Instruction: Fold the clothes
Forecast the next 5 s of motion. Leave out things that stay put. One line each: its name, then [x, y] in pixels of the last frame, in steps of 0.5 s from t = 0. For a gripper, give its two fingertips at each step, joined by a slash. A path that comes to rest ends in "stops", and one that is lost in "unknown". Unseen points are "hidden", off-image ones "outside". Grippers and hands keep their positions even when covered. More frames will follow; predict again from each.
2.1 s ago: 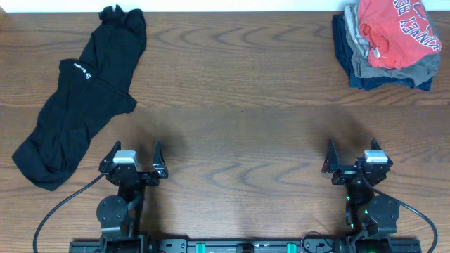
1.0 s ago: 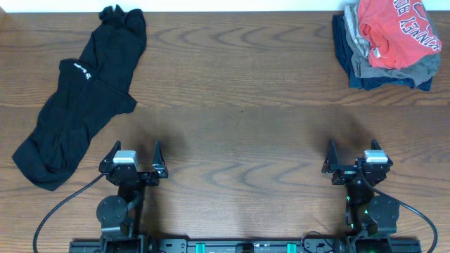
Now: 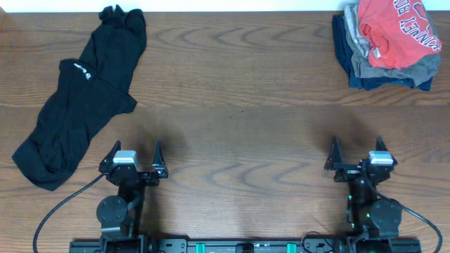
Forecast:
black t-shirt: [84, 98] [84, 98] [84, 98] [84, 98] [84, 98] [84, 98] [84, 98] [85, 97] [123, 90] [165, 81] [172, 77]
robot's left gripper: [121, 141]/[158, 141] [115, 136]/[155, 136] [108, 109]/[149, 109] [113, 82]/[152, 88] [122, 83]/[153, 88] [114, 99]/[137, 99] [119, 105]/[136, 105] [127, 103]/[128, 103] [147, 50]/[148, 50] [159, 14]/[160, 14] [163, 12]/[164, 12]
robot's right gripper: [335, 136]/[376, 136] [336, 133]/[378, 132] [334, 108]/[379, 102] [310, 70]/[346, 61] [295, 76]/[323, 68] [291, 84]/[314, 79] [291, 86]/[312, 81] [293, 85]/[309, 81] [291, 83]/[309, 80] [281, 86]/[298, 80] [242, 94]/[259, 81]

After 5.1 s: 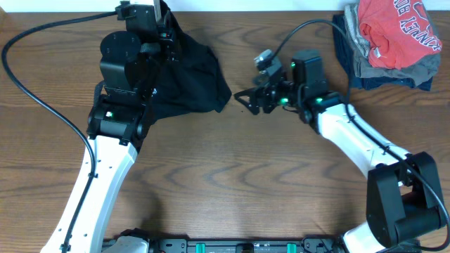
black t-shirt: [173, 76] [176, 74] [183, 81] [181, 84] [187, 78] [207, 69] [205, 84] [201, 103] [227, 103] [244, 106] [260, 108]
robot's left gripper: [165, 12]/[166, 12] [173, 8]/[174, 8] [165, 7]/[166, 7] [165, 7]/[167, 8] [158, 12]/[159, 12] [139, 11]/[140, 11] [100, 44]/[102, 44] [116, 46]/[118, 46] [157, 45]/[158, 45] [179, 54]/[180, 54] [168, 71]/[190, 76]
robot's right gripper: [235, 95]/[251, 81] [228, 94]/[246, 78] [223, 90]/[241, 73] [205, 99]/[214, 88] [228, 92]/[228, 92] [289, 52]/[289, 52] [307, 50]/[307, 50] [316, 53]/[316, 53] [320, 57]/[320, 57] [313, 74]/[313, 74] [348, 72]/[359, 73]

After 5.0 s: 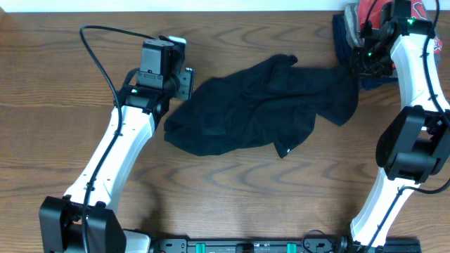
robot's left gripper: [168, 71]/[190, 76] [212, 104]/[224, 114] [219, 121]/[228, 129] [215, 118]/[224, 124] [210, 115]/[227, 125] [213, 121]/[220, 126] [210, 115]/[211, 116] [185, 89]/[186, 89] [170, 92]/[171, 92] stops
robot's right gripper: [348, 72]/[359, 73] [330, 71]/[355, 73] [330, 71]/[355, 73] [329, 71]/[354, 73] [329, 71]/[354, 73] [329, 71]/[354, 73] [329, 71]/[354, 73] [318, 71]/[340, 72] [271, 57]/[293, 51] [263, 73]/[280, 71] [263, 67]/[268, 67]

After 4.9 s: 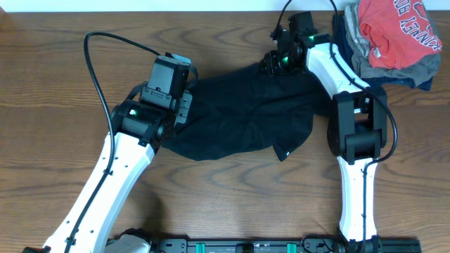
black t-shirt: [255, 108] [246, 99] [237, 89] [227, 74] [237, 69] [221, 125] [220, 122] [229, 110] [222, 104] [224, 106] [225, 109]
robot's left gripper: [168, 91]/[168, 91] [164, 85]/[165, 86] [129, 48]/[130, 48] [110, 25]/[111, 25] [65, 40]/[67, 40] [12, 86]/[14, 85] [37, 79]/[39, 79] [92, 58]/[93, 58] [112, 43]/[112, 43] [111, 43]/[112, 43] [118, 76]/[119, 76]
robot's right gripper: [261, 69]/[272, 68] [266, 64]/[266, 64] [309, 23]/[309, 23] [336, 16]/[336, 16] [397, 19]/[397, 19] [443, 63]/[443, 63] [397, 56]/[397, 56] [326, 44]/[326, 44] [294, 24]/[294, 24] [291, 13]/[291, 13] [298, 44]/[298, 44]

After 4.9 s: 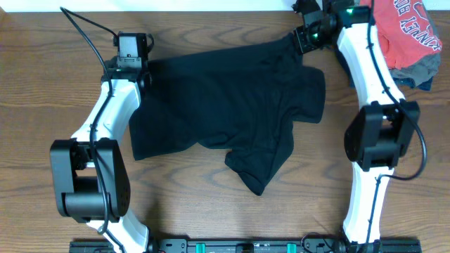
robot's left gripper: [116, 72]/[117, 72] [124, 82]/[124, 82] [127, 93]/[133, 94] [111, 97]/[140, 100] [112, 119]/[144, 112] [128, 148]/[155, 136] [124, 159]/[144, 144] [128, 156]/[142, 145] [135, 147]/[136, 147] [138, 151]/[138, 151] [138, 151]/[139, 151]
robot's right gripper: [296, 42]/[296, 42] [293, 62]/[293, 62] [292, 85]/[297, 84] [291, 80]/[307, 76] [291, 79]/[307, 76] [292, 107]/[301, 107] [276, 126]/[288, 127] [271, 130]/[283, 130] [277, 146]/[287, 146] [255, 170]/[275, 167] [245, 192]/[265, 186]

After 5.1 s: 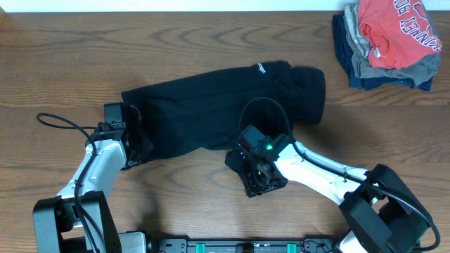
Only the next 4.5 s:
robot's left gripper: [138, 151]/[139, 151] [139, 155]/[139, 154] [132, 156]/[133, 155] [131, 151]/[132, 150] [135, 144]/[136, 143] [135, 139]/[136, 138] [122, 139]/[153, 129] [128, 136]/[158, 133] [124, 135]/[151, 131] [142, 135]/[143, 135]
robot's right gripper: [248, 193]/[264, 188] [268, 190]/[268, 190] [299, 172]/[299, 172] [302, 125]/[302, 125] [284, 86]/[284, 86] [273, 90]/[284, 89] [269, 76]/[301, 70] [270, 69]/[303, 61] [271, 71]/[304, 63] [278, 74]/[298, 69]

